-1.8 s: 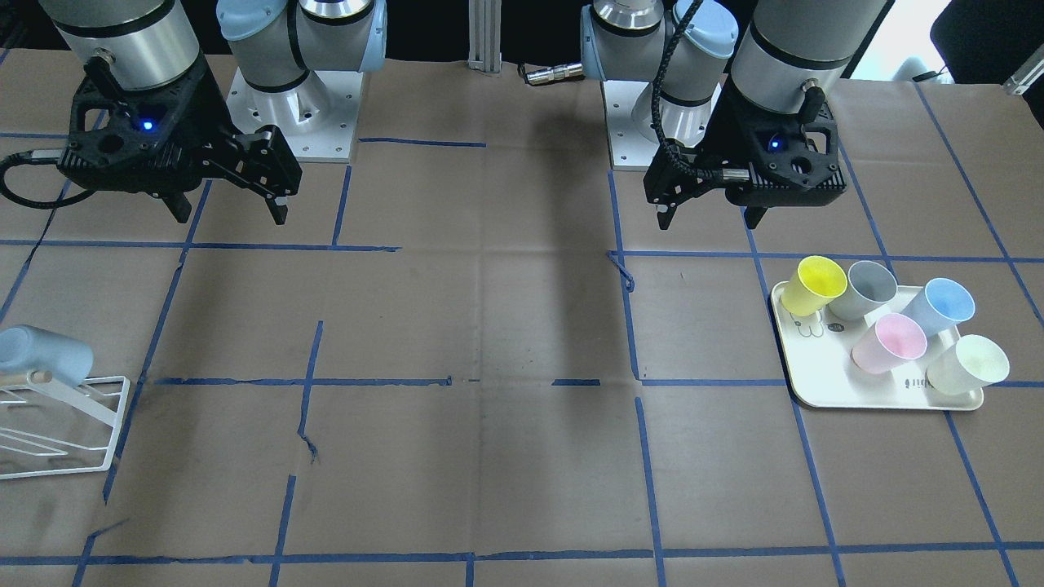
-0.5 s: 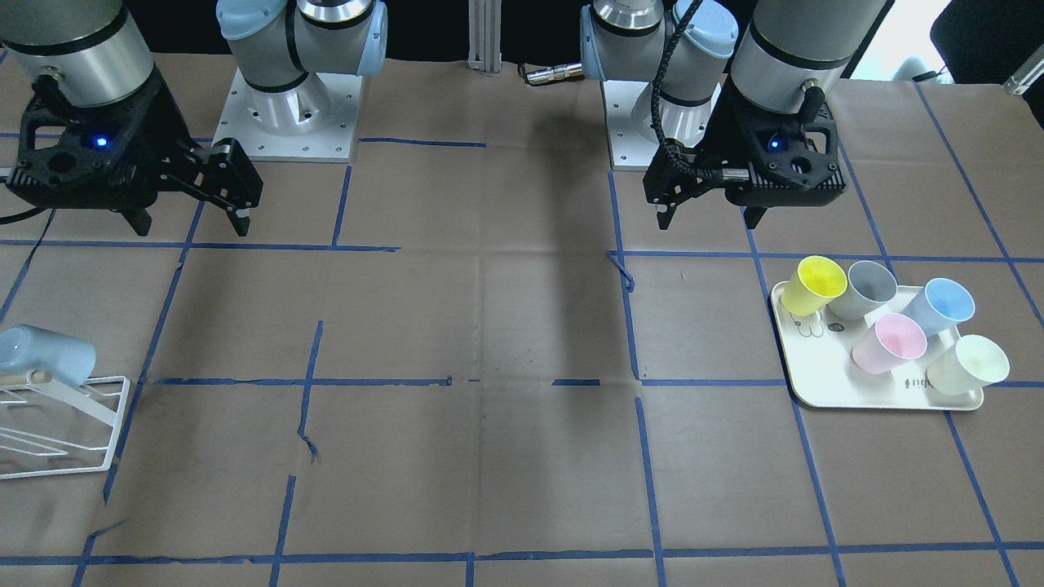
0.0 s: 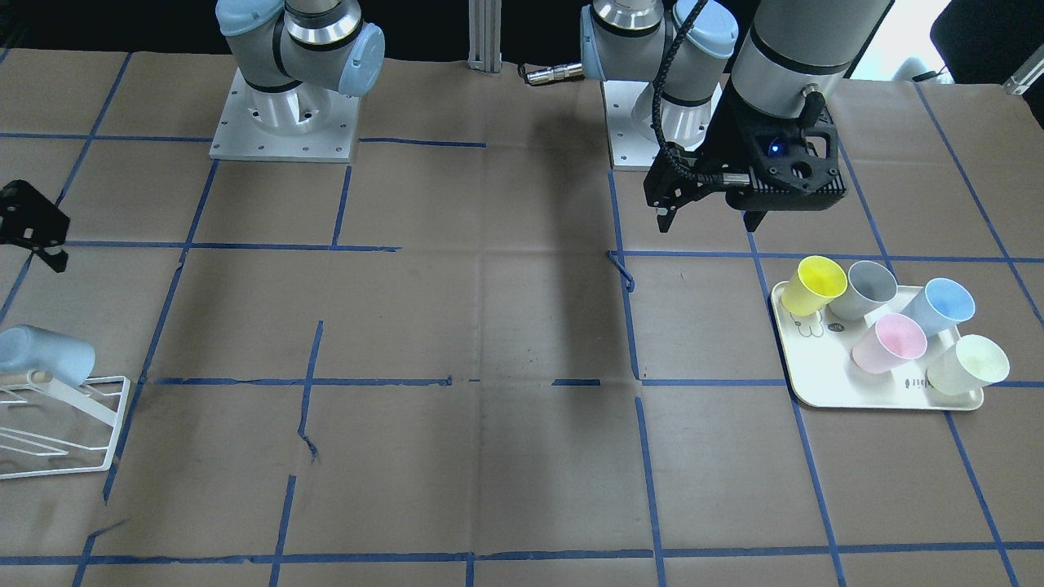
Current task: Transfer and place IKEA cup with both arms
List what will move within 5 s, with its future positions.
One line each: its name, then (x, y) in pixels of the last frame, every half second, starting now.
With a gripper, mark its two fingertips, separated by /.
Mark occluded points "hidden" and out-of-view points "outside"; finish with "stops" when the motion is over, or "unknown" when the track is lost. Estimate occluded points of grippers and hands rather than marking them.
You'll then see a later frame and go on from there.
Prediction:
light blue cup: (44, 354) (44, 354) (44, 354) (44, 354) (44, 354) (42, 354) (41, 354) (40, 354) (24, 339) (9, 320) (64, 299)
robot's right gripper: (65, 262)/outside outside (31, 317)/outside (60, 329)/outside (64, 343)/outside (72, 345)/outside (68, 345)/(2, 355) (55, 343)/outside (22, 334)/outside outside (50, 279)/outside

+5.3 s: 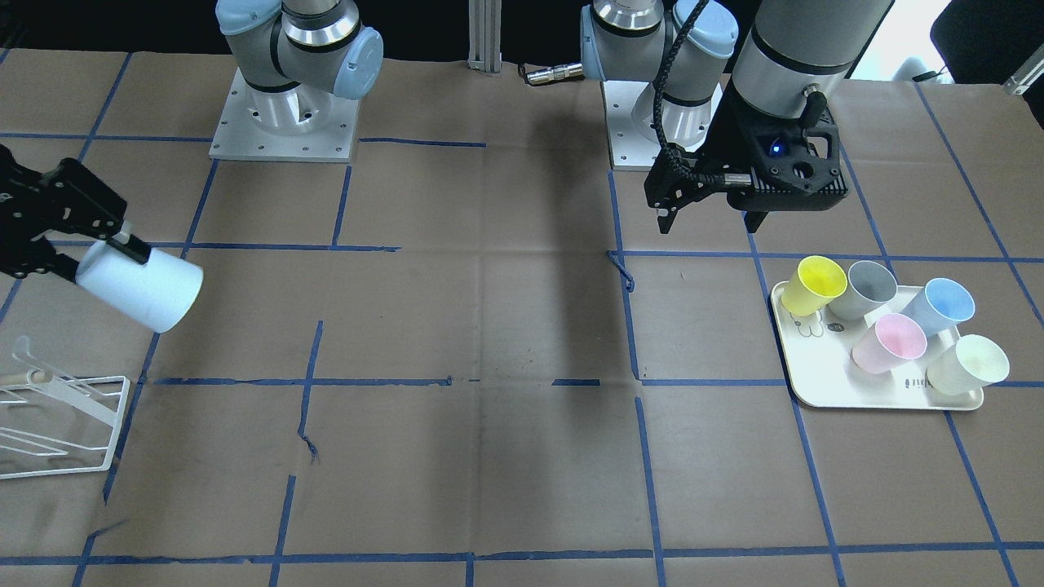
light blue cup: (140, 285) (304, 241) (416, 208) (452, 196) (470, 189) (489, 182) (491, 181) (491, 181) (496, 179) (514, 184) (565, 212)
robot's left gripper: (744, 227)/(666, 227) (744, 227)/(666, 227) (738, 224)/(663, 222) (706, 198)/(648, 178) (670, 173)/(635, 140) (611, 176)/(599, 136) (565, 183)/(560, 131) (534, 188)/(521, 136) (514, 168)/(509, 156) (512, 154)/(511, 152) (512, 152)/(512, 150)
robot's right gripper: (148, 256)/(102, 279) (297, 212)/(279, 243) (403, 187)/(397, 220) (470, 162)/(467, 198) (475, 160)/(472, 195) (476, 160)/(473, 195) (476, 160)/(472, 195) (476, 160)/(473, 195) (476, 159)/(473, 195) (472, 153)/(469, 198) (442, 164)/(439, 211)

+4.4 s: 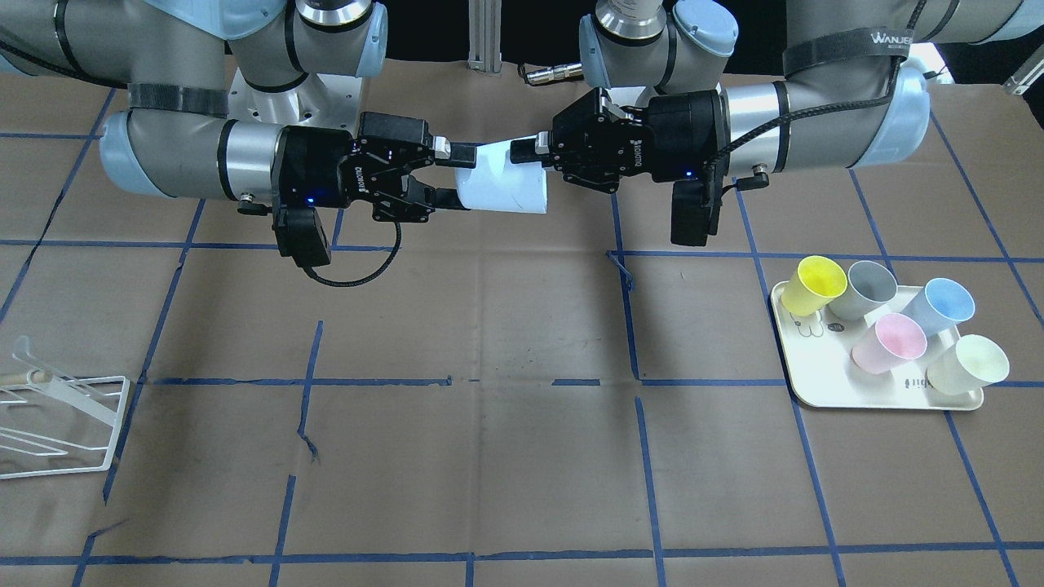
light blue cup: (502, 178) (553, 206) (604, 234) (657, 262) (741, 296) (824, 329) (850, 346) (833, 347) stops
robot's left gripper: (512, 157)/(511, 154) (512, 153)/(511, 150) (540, 170)/(539, 168) (643, 243)/(641, 242) (775, 309)/(772, 309) (841, 346)/(838, 346) (828, 345)/(826, 346) (819, 348)/(814, 348) (835, 347)/(806, 351) (853, 336)/(791, 340) (795, 295)/(722, 295)
robot's right gripper: (475, 157)/(472, 195) (456, 157)/(454, 205) (385, 188)/(361, 235) (358, 223)/(290, 251) (281, 245)/(193, 248) (263, 230)/(174, 221) (276, 225)/(190, 217) stops

